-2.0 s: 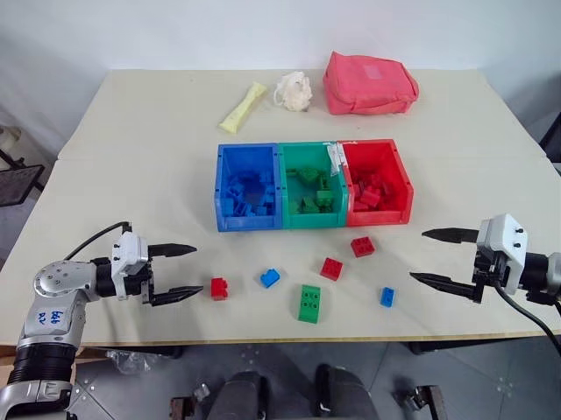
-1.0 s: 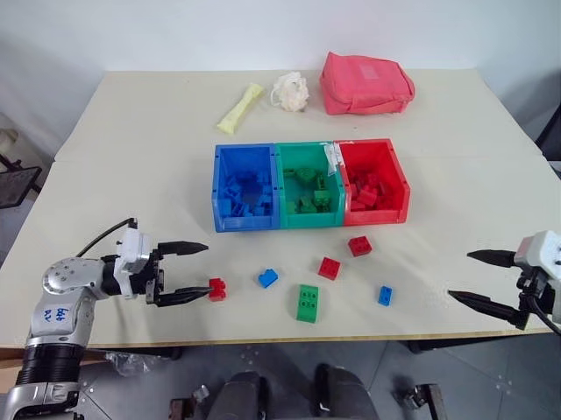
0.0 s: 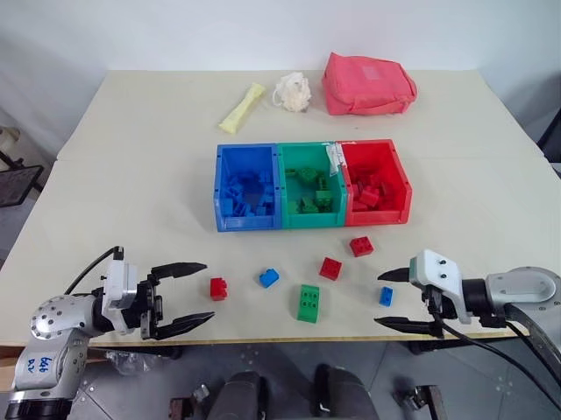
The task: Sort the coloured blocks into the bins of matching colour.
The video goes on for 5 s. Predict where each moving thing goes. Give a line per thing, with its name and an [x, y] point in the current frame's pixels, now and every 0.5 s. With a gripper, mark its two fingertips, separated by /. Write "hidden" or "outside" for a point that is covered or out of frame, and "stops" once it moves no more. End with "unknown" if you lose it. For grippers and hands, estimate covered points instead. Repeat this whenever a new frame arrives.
small blue block: [387, 297] [387, 296] [379, 280] [314, 199] [245, 189] [238, 196] [245, 194] stops
red square block: [362, 247] [362, 247] [362, 247] [362, 247] [352, 245] [352, 245] [358, 246] [359, 246] [361, 247] [365, 232] [374, 187]
left gripper: [208, 266]/[215, 313] [208, 267]/[216, 314] [209, 249]/[220, 296] [204, 218]/[225, 255] [195, 207]/[220, 241] [203, 205]/[224, 243] [221, 242]/[229, 285] [225, 242]/[234, 285] [230, 242]/[238, 284] [231, 237]/[241, 280] [238, 216]/[252, 258]
right gripper: [377, 278]/[373, 319] [382, 276]/[379, 304] [373, 270]/[370, 289] [314, 188]/[303, 208] [252, 157]/[239, 180] [277, 161]/[263, 201] [360, 235]/[354, 276] [364, 233]/[351, 266] [368, 231]/[347, 256] [372, 227]/[355, 239] [389, 183]/[367, 197]

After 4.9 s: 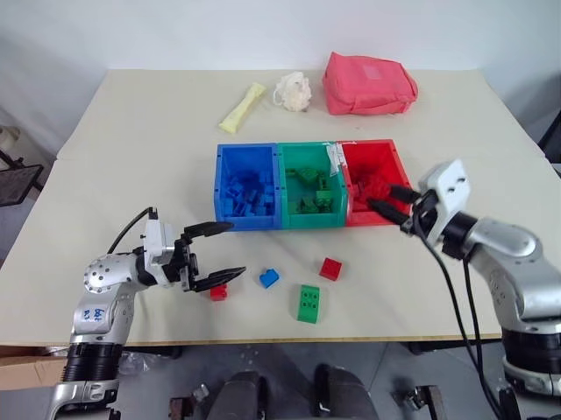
red square block: [377, 192] [360, 171] [365, 171] [365, 171] [365, 171] [365, 171] [358, 170] stops
red square block: [330, 269] [330, 269] [330, 269] [330, 269] [330, 269] [330, 269] [326, 263] [359, 199] [363, 178] [362, 177] [368, 178]
left gripper: [234, 225]/[246, 268] [255, 179]/[273, 221] [234, 210]/[246, 250] [210, 231]/[217, 272] [213, 263]/[212, 310] [216, 268]/[217, 318] [218, 262]/[223, 312] [239, 219]/[253, 262] [250, 197]/[265, 237] [241, 208]/[252, 253] [220, 243]/[221, 289]
right gripper: [387, 189]/[367, 201] [394, 157]/[366, 182] [387, 189]/[366, 225] [420, 249]/[412, 291] [365, 255]/[363, 297] [331, 250]/[328, 288] [329, 255]/[323, 274] [370, 192]/[351, 208] [390, 137]/[359, 166] [379, 189]/[359, 225] [402, 238]/[395, 278]

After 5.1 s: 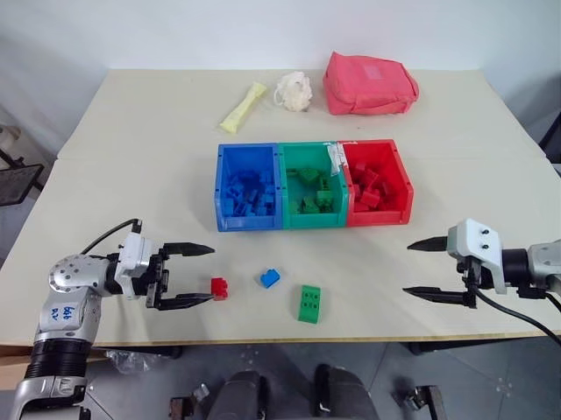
long green block: [308, 304] [308, 304] [308, 304] [302, 272] [296, 240] [299, 206] [299, 195] [299, 184] stops
left gripper: [216, 250]/[215, 296] [213, 261]/[214, 307] [217, 269]/[221, 317] [221, 258]/[227, 305] [224, 247]/[234, 293] [223, 237]/[233, 281] [222, 240]/[229, 283] [221, 242]/[224, 286] [237, 248]/[247, 290] [258, 256]/[275, 296] [265, 260]/[283, 293]
right gripper: [407, 248]/[402, 289] [361, 259]/[359, 302] [309, 274]/[307, 316] [304, 248]/[296, 287] [299, 222]/[286, 257] [324, 215]/[313, 251] [351, 235]/[344, 274] [378, 255]/[376, 297] [376, 253]/[377, 297] stops

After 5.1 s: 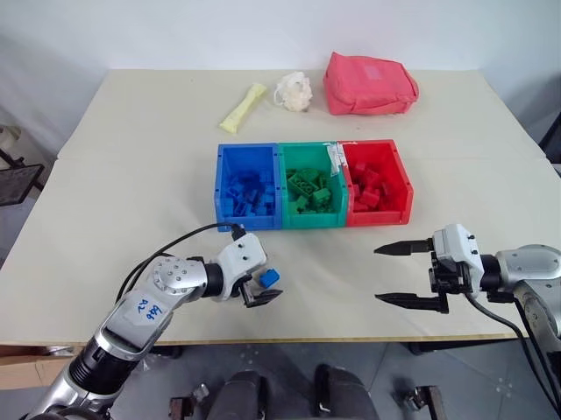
red square block: [369, 178] [369, 178] [369, 178] [369, 178] [369, 178] [369, 178] [369, 178] [369, 178] [371, 179] [376, 179] [380, 179]
small blue block: [270, 277] [274, 274] [271, 189] [258, 190] [255, 190] [255, 190] [255, 190] [255, 190] [255, 190] hidden hidden
small red block: hidden hidden [217, 291] [217, 291] [217, 291] [215, 292] [215, 292] [214, 292] [234, 274] [286, 231] [337, 189]
left gripper: [266, 260]/[283, 291] [269, 267]/[277, 281] [264, 185]/[276, 200] [255, 159]/[276, 191] [220, 187]/[241, 224] [181, 264]/[194, 306] [204, 276]/[216, 317] [224, 270]/[234, 303] [249, 254]/[258, 278] [301, 215]/[311, 236] [353, 176]/[364, 195]
right gripper: [373, 251]/[374, 296] [378, 245]/[376, 289] [391, 218]/[380, 261] [392, 212]/[378, 253] [390, 209]/[379, 250] [379, 220]/[374, 263] [378, 222]/[375, 263] [378, 228]/[375, 270] [389, 228]/[381, 268] [406, 229]/[390, 267] [423, 231]/[400, 265]

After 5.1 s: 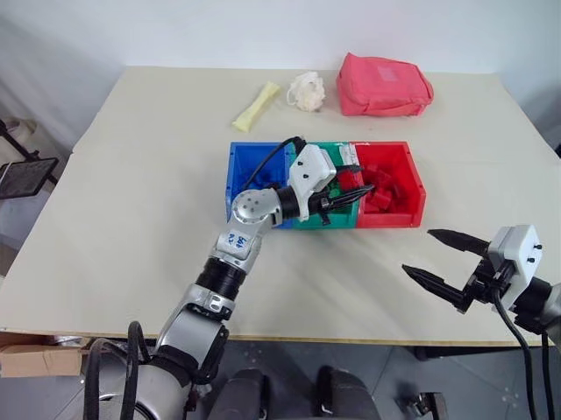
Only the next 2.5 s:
small red block: [347, 180] hidden hidden hidden hidden [321, 203]
left gripper: [363, 168]/[374, 186] [388, 150]/[401, 167] [384, 139]/[408, 170] [362, 140]/[387, 174] [337, 144]/[360, 177] [322, 140]/[342, 174]

